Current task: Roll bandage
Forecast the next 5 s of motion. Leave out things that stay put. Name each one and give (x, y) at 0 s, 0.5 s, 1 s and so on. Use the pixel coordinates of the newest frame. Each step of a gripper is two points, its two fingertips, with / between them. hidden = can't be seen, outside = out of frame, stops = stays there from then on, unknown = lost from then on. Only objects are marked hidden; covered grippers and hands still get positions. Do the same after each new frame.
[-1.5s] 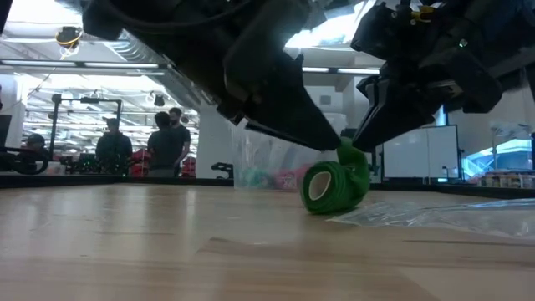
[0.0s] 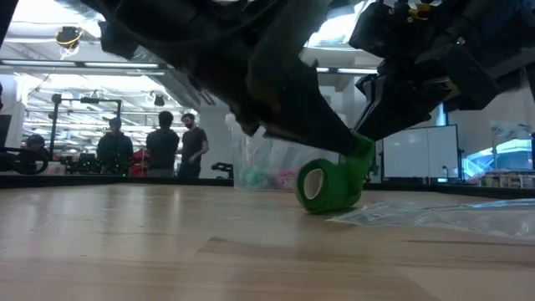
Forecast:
green bandage roll: (333, 181) (317, 173) (301, 165) (294, 142) (330, 151) (334, 163) (329, 171) (329, 171) (329, 171) (328, 170) (334, 173)
robot's left gripper: (351, 147)/(352, 147) (288, 137)/(288, 137) (285, 95)/(285, 95) (268, 85)/(268, 85) (233, 70)/(233, 70) (213, 113)/(215, 112) (253, 131)/(263, 121) (263, 157)/(275, 154) (263, 177)/(273, 173) (277, 163)/(286, 150) (293, 155)/(303, 144)
robot's right gripper: (351, 142)/(350, 142) (350, 142)/(350, 141) (340, 133)/(340, 133) (323, 95)/(323, 95) (341, 73)/(341, 73) (337, 113)/(337, 113) (332, 114)/(332, 114) stops

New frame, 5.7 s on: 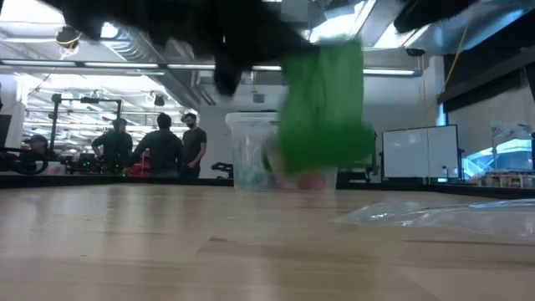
green bandage roll: (321, 117) (307, 66) (294, 14) (291, 6) (284, 4) (285, 3) (270, 1) hidden hidden (293, 81) (269, 189)
robot's left gripper: (316, 57)/(316, 56) outside outside outside outside outside outside outside outside (271, 178)/(271, 178) (269, 182)/(269, 182)
robot's right gripper: (402, 24)/(388, 34) outside outside outside outside outside outside outside outside outside outside

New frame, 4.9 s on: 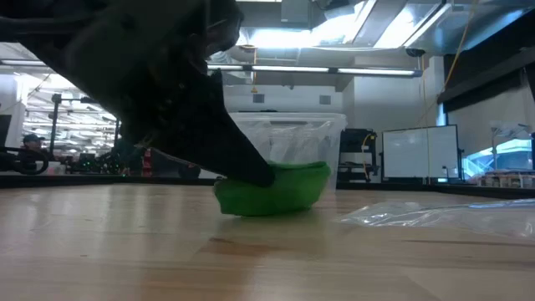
green bandage roll: (273, 190) (256, 188) (248, 188) (243, 188) (237, 188) (223, 187) (229, 134) (244, 80) (253, 48) (257, 39) (274, 38)
robot's left gripper: (270, 181)/(270, 181) (254, 177)/(254, 177) (212, 176)/(212, 176) (219, 173)/(219, 173) (233, 170)/(233, 170) (233, 171)/(233, 171) (232, 168)/(232, 168) (243, 157)/(243, 157) (248, 139)/(248, 139) (248, 132)/(248, 132) (257, 109)/(257, 109)
robot's right gripper: outside (336, 62)/(332, 62) (354, 152)/(343, 148) (347, 175)/(337, 171) (313, 174)/(307, 166) (273, 174)/(267, 166) (257, 94)/(257, 94) outside outside outside outside

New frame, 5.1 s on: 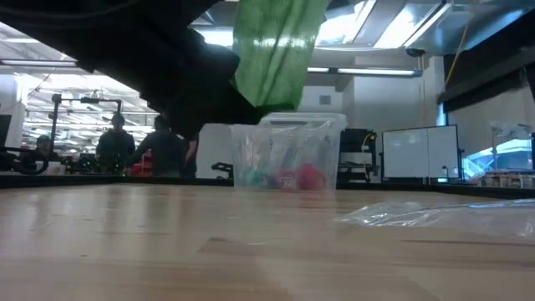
green bandage roll: (278, 38) (280, 18) (347, 10) (311, 8) (324, 6) (316, 14) (277, 22) hidden hidden hidden hidden
robot's left gripper: (259, 116)/(259, 116) (263, 62)/(267, 66) outside outside outside outside outside outside outside outside outside

